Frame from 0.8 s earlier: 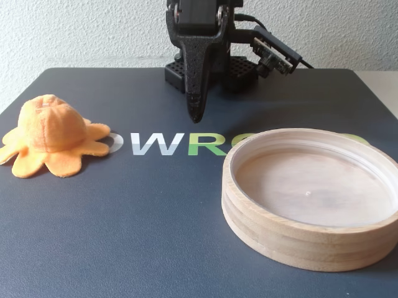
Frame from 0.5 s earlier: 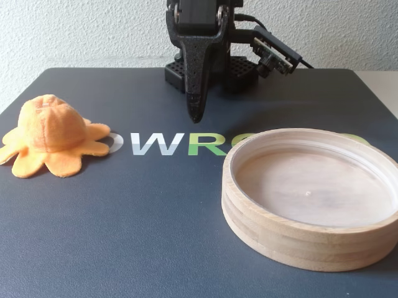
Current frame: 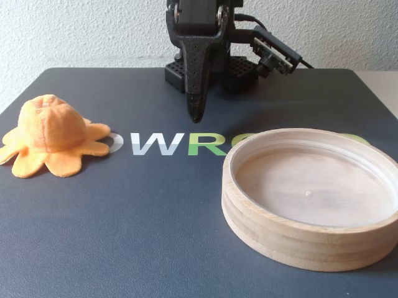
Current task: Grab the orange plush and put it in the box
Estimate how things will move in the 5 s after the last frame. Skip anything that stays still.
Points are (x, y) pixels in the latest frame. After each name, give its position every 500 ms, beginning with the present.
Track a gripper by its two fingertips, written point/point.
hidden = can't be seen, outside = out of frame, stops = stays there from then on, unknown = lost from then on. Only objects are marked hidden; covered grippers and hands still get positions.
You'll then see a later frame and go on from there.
orange octopus plush: (53, 137) (53, 137) (53, 137) (53, 137) (53, 137) (52, 137) (85, 116) (146, 89) (287, 60) (295, 112) (303, 165)
black robot gripper: (195, 122)/(198, 120) (196, 122)/(198, 120) (196, 114)/(198, 113) (176, 79)/(183, 77) (32, 44)/(116, 80) (0, 99)/(82, 118) (58, 99)/(105, 100) (147, 79)/(162, 70) (297, 55)/(308, 50) (294, 51)/(316, 54) (291, 47)/(323, 59)

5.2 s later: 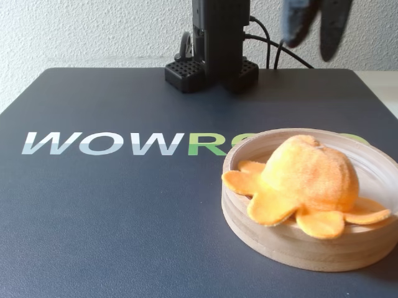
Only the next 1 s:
black robot gripper: (290, 46)/(326, 61) (206, 45)/(236, 40) outside

